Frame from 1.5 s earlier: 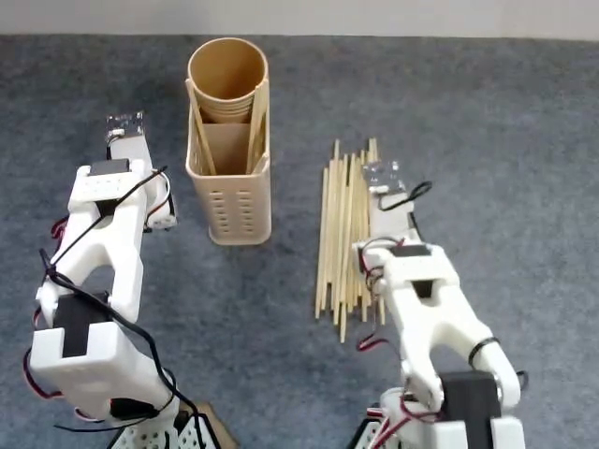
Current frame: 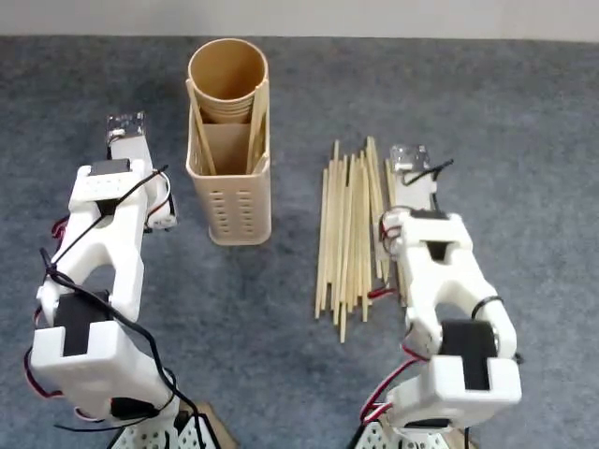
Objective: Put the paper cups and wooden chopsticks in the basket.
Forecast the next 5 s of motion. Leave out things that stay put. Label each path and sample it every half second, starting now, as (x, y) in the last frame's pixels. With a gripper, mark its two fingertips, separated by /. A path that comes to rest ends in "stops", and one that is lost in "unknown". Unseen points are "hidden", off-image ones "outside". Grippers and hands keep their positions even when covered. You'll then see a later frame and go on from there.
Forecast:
wooden chopstick: (396, 232) (351, 148) (307, 64) (270, 78) (235, 118) (207, 150) stops
wooden chopstick: (380, 210) (380, 210) (380, 210) (380, 210) (380, 210) (380, 210) (380, 210) (381, 210) (382, 210) (389, 181) (378, 113)
right gripper: (394, 239)/(401, 239) (346, 148)/(356, 149) (298, 57)/(312, 59) (305, 71)/(328, 72) (326, 111)/(359, 111) (348, 156)/(388, 156) (376, 224)/(408, 223) (379, 239)/(405, 238) (382, 254)/(402, 253) (388, 222)/(395, 222) (371, 155)/(383, 155)

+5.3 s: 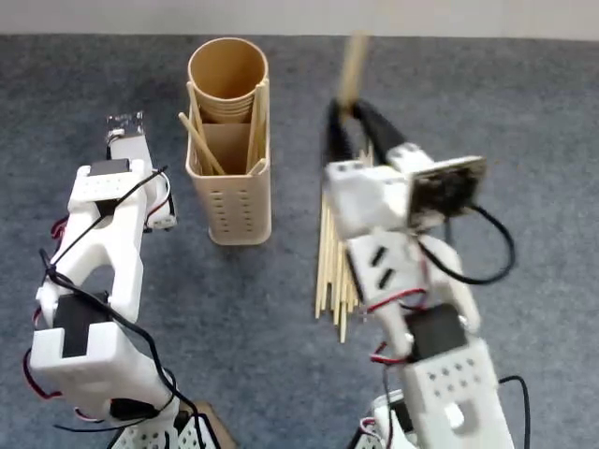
wooden chopstick: (349, 94) (308, 115) (268, 137) (244, 152) (246, 159) (247, 165) stops
wooden chopstick: (373, 210) (373, 210) (373, 210) (373, 210) (373, 210) (373, 210) (373, 210) (372, 210) (372, 210) (371, 210) (363, 157)
right gripper: (337, 101)/(356, 101) (292, 107)/(321, 100) (246, 113)/(287, 98) (250, 136)/(294, 120) (326, 185)/(365, 177) (385, 227)/(417, 225) (373, 237)/(396, 235) (366, 244)/(386, 240) (362, 249)/(380, 246) (367, 247)/(377, 245) (366, 198)/(374, 197)

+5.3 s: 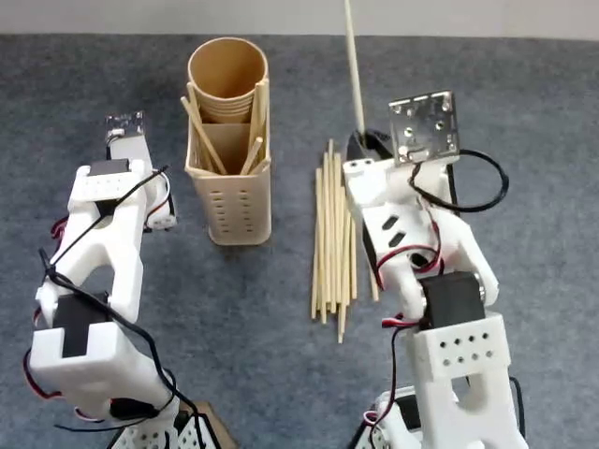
beige plastic basket: (230, 168) (230, 168) (230, 168) (230, 168) (230, 168) (230, 168) (230, 168) (233, 168) (248, 167) (285, 162) (343, 152)
stack of brown paper cups: (228, 86) (228, 86) (228, 86) (228, 86) (228, 86) (228, 86) (228, 86) (233, 86) (255, 84) (313, 103) (404, 143)
wooden chopstick: (208, 142) (208, 142) (208, 142) (208, 142) (208, 142) (208, 142) (208, 142) (212, 142) (233, 141) (303, 163) (418, 209)
wooden chopstick: (247, 165) (247, 165) (247, 165) (247, 165) (247, 162) (247, 160) (244, 154) (248, 154) (265, 154) (318, 168) (406, 197)
wooden chopstick: (355, 75) (300, 63) (237, 61) (181, 87) (171, 102) (179, 104) (188, 107) (194, 107) (225, 110) (311, 151) (446, 229)
wooden chopstick: (202, 135) (202, 135) (202, 135) (202, 135) (202, 135) (202, 135) (202, 135) (207, 134) (228, 133) (293, 150) (399, 185)
wooden chopstick: (254, 136) (254, 136) (254, 136) (254, 136) (254, 136) (254, 136) (254, 136) (257, 136) (275, 136) (323, 162) (398, 213)
left gripper: (150, 213)/(139, 213) (150, 213)/(139, 213) (151, 215)/(139, 215) (152, 217)/(140, 217) (149, 209)/(138, 209) (127, 137)/(116, 137) (107, 90)/(96, 90) (124, 106)/(113, 106) (166, 111)/(154, 111) (163, 113)/(151, 113) (123, 112)/(112, 112)
right gripper: (357, 133)/(366, 131) (298, 106)/(310, 106) (236, 98)/(249, 96) (210, 107)/(232, 97) (273, 145)/(305, 132) (364, 210)/(394, 203) (373, 258)/(399, 254) (376, 266)/(402, 262) (376, 266)/(402, 262) (362, 258)/(388, 253) (360, 241)/(386, 234)

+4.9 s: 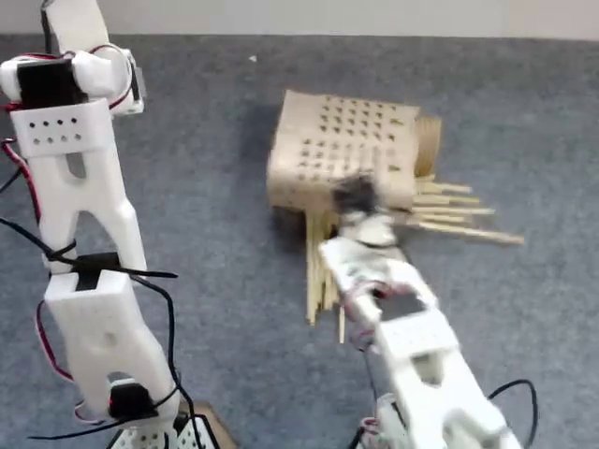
beige plastic basket: (343, 152) (347, 152) (347, 152) (343, 153) (329, 157) (284, 133) (248, 126) (241, 125) (241, 125) (241, 126) (239, 136)
stack of brown paper cups: (404, 144) (403, 139) (404, 137) (405, 140) (400, 148) (333, 79) (247, 44) (230, 39) (229, 39) (228, 39) (232, 49)
wooden chopstick: (416, 210) (427, 207) (435, 208) (439, 212) stops
wooden chopstick: (404, 197) (414, 197) (419, 197) (419, 199) (416, 203) (417, 192) (414, 199) stops
wooden chopstick: (446, 228) (448, 232) (453, 236) (458, 242) (456, 250) stops
wooden chopstick: (397, 185) (408, 185) (413, 187) (412, 190) (408, 194) (417, 179) (410, 189) stops
wooden chopstick: (395, 213) (410, 214) (415, 214) (410, 216) (396, 225) (408, 213) (390, 216) (385, 218) stops
left gripper: (109, 110)/(97, 110) (181, 117)/(168, 117) (233, 129)/(213, 127) (261, 142)/(233, 137) (245, 140)/(226, 137) (201, 146)/(184, 146) (185, 160)/(170, 160) (150, 127)/(132, 127) (145, 107)/(120, 107) (190, 120)/(159, 120) (204, 132)/(192, 131)
right gripper: (333, 243)/(359, 234) (470, 230)/(494, 235) (493, 255)/(517, 264) (451, 296)/(475, 301) (448, 295)/(472, 299) (446, 294)/(470, 297) (447, 295)/(471, 299) (441, 297)/(465, 300) (436, 297)/(461, 301) stops

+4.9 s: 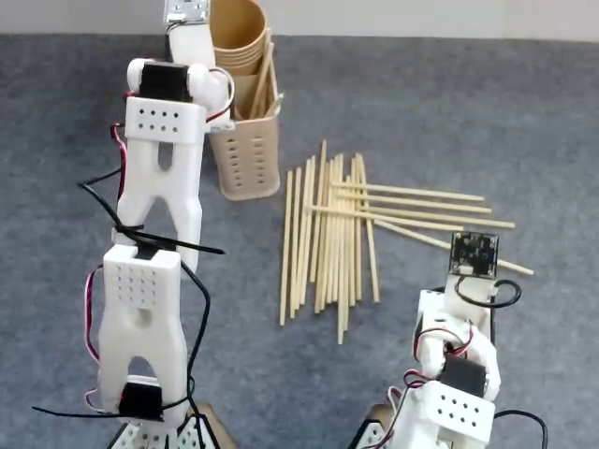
beige plastic basket: (241, 127) (228, 172) (217, 181) (208, 189) stops
stack of brown paper cups: (231, 39) (236, 86) (220, 99) (208, 109) stops
wooden chopstick: (454, 246) (454, 246) (454, 246) (454, 246) (454, 246) (454, 246) (454, 200) (454, 154) (433, 72) (246, 77) (224, 141)
left gripper: (208, 123)/(195, 123) (191, 165)/(182, 163) (175, 172)/(162, 170) (142, 178)/(124, 177) (55, 181)/(36, 183) (41, 195)/(26, 198) (38, 197)/(24, 201) (34, 200)/(21, 204) stops
right gripper: (436, 297)/(461, 301) (436, 297)/(461, 301) (434, 296)/(458, 300) (432, 296)/(456, 300) (431, 288)/(455, 286) (446, 232)/(459, 208) (446, 191)/(457, 174) (447, 150)/(456, 140) (430, 64)/(439, 60) (243, 48)/(254, 48) (208, 95)/(240, 89)

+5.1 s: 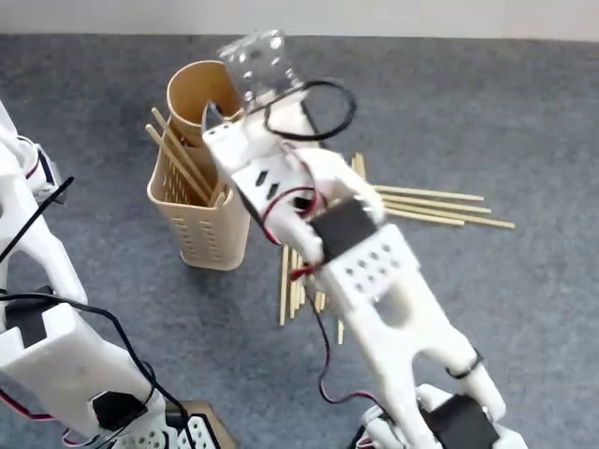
wooden chopstick: (437, 212) (438, 212) (439, 211) (443, 224) (432, 205) stops
wooden chopstick: (414, 201) (414, 200) (414, 200) (414, 207) (440, 103) (323, 48) (255, 94) (228, 149) (225, 166) stops
wooden chopstick: (408, 192) (407, 192) (407, 192) (406, 202) (440, 105) (428, 189) (465, 236) (498, 257) (506, 261) stops
wooden chopstick: (387, 210) (387, 214) (386, 217) (386, 230) (384, 239) stops
left gripper: (32, 202)/(19, 206) (32, 202)/(19, 206) (32, 202)/(19, 206) (32, 202)/(19, 206) (32, 202)/(19, 206) (32, 202)/(19, 206) (32, 202)/(19, 206) (52, 192)/(40, 196) (80, 194)/(69, 198) (91, 200)/(80, 204) (95, 200)/(84, 204)
right gripper: (210, 105)/(247, 97) (286, 150)/(312, 133) (362, 195)/(377, 169) (410, 211)/(414, 200) (436, 107)/(444, 101) (316, 21)/(328, 22) (246, 85)/(261, 83) (238, 129)/(267, 117) (330, 185)/(354, 162) (392, 247)/(408, 224) (402, 270)/(417, 250)

